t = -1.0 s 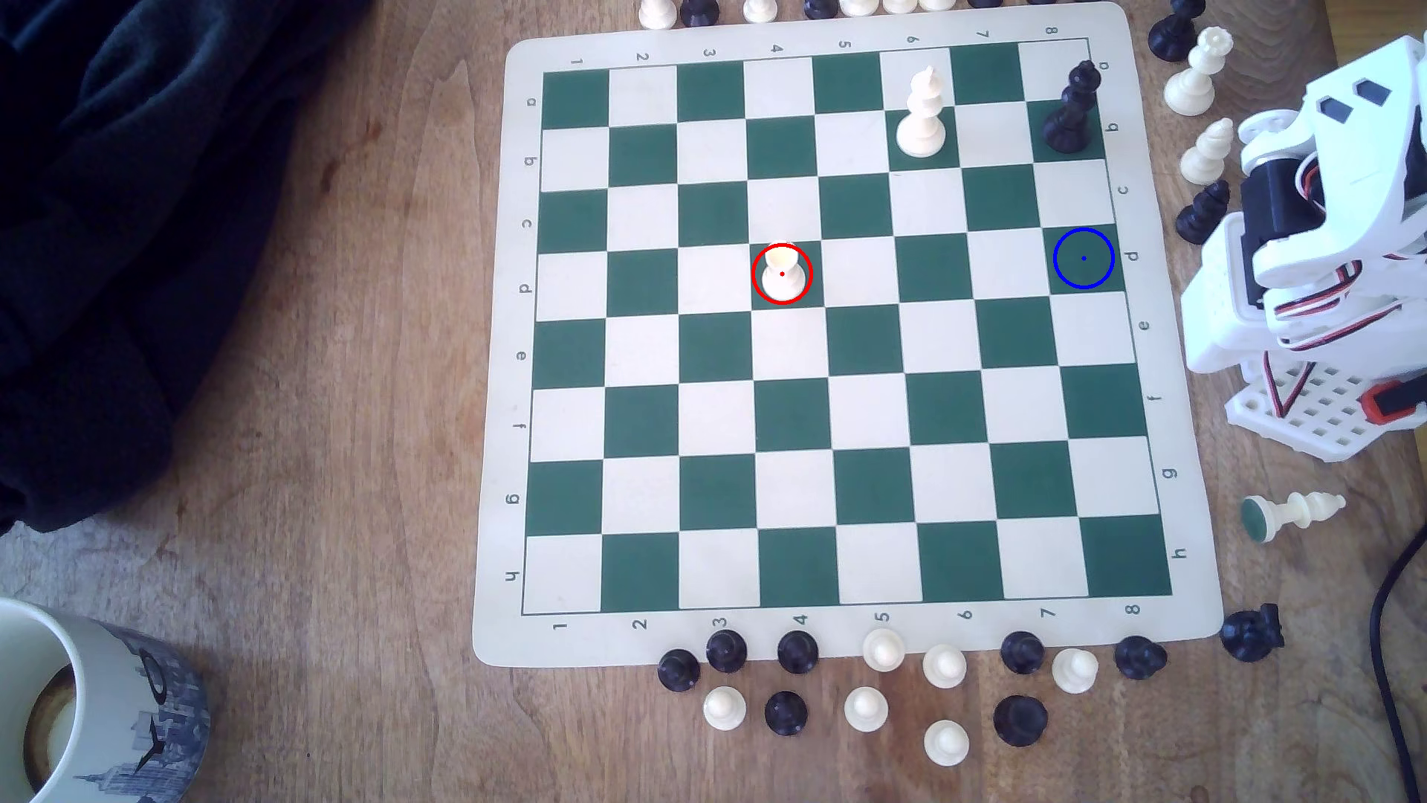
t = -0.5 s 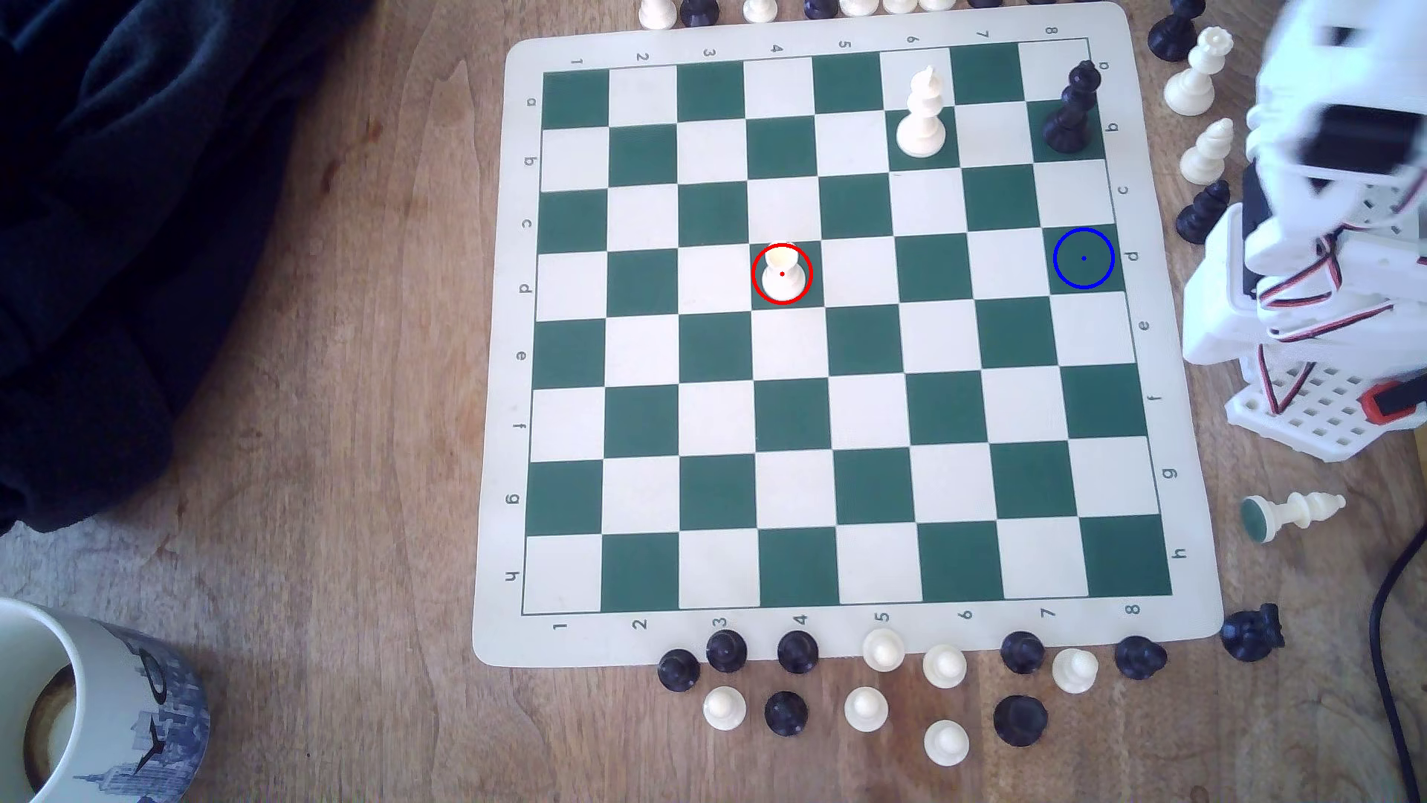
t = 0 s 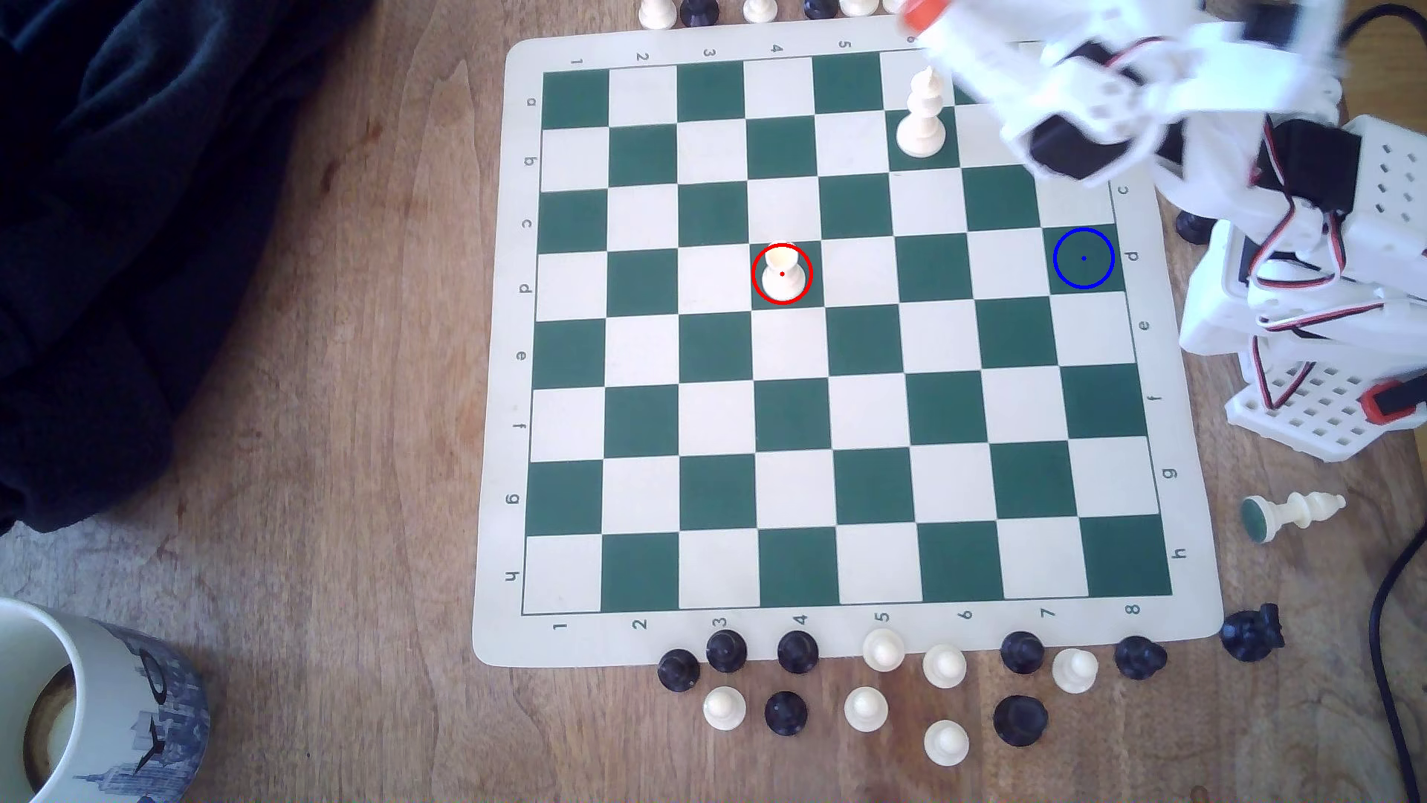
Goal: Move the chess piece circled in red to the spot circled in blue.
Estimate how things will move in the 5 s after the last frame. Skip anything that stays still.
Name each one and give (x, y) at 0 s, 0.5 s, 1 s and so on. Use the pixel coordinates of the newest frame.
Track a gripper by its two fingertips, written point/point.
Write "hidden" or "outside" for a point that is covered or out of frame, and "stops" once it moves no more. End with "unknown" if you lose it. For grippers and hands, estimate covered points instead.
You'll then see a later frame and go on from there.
white rook: (783, 272) (783, 272) (783, 272) (783, 272) (783, 272) (783, 272) (783, 272) (783, 270) (773, 251) (879, 213) (1025, 203)
gripper: outside (858, 71)/(858, 72) (810, 130)/(799, 163) (783, 178)/(771, 216) (792, 224)/(783, 261) (778, 220)/(769, 255) (769, 225)/(761, 257) (773, 227)/(769, 243) (751, 219)/(748, 230) (884, 161)/(881, 174) (1028, 140)/(1022, 151)

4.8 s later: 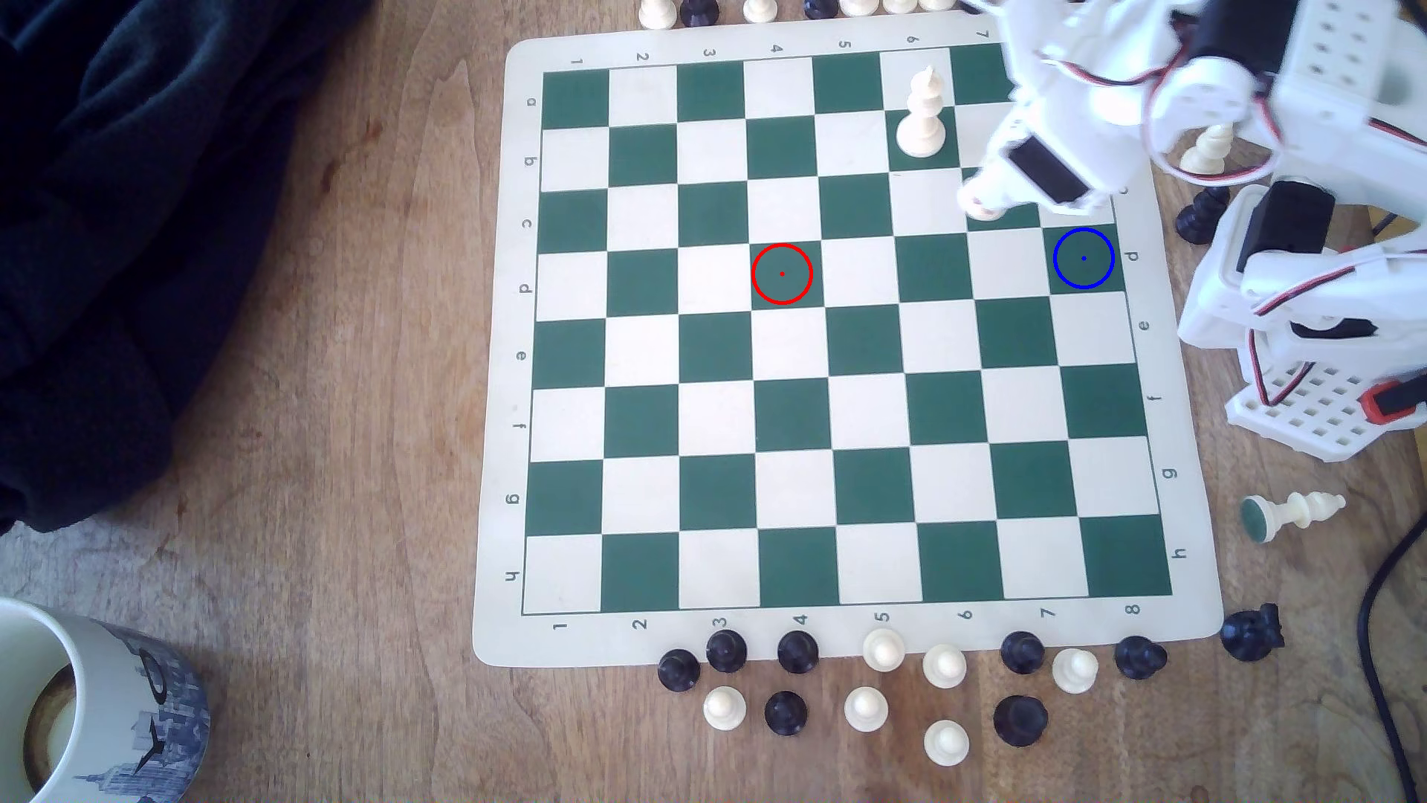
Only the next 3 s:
white rook: (990, 192) (1077, 220) (1089, 241) stops
gripper: (978, 134)/(973, 145) (1079, 161)/(1073, 172) (1076, 186)/(1071, 197) (1076, 203)/(1071, 213) (1080, 203)/(1076, 214) (1092, 200)/(1087, 210) (1092, 200)/(1088, 211)

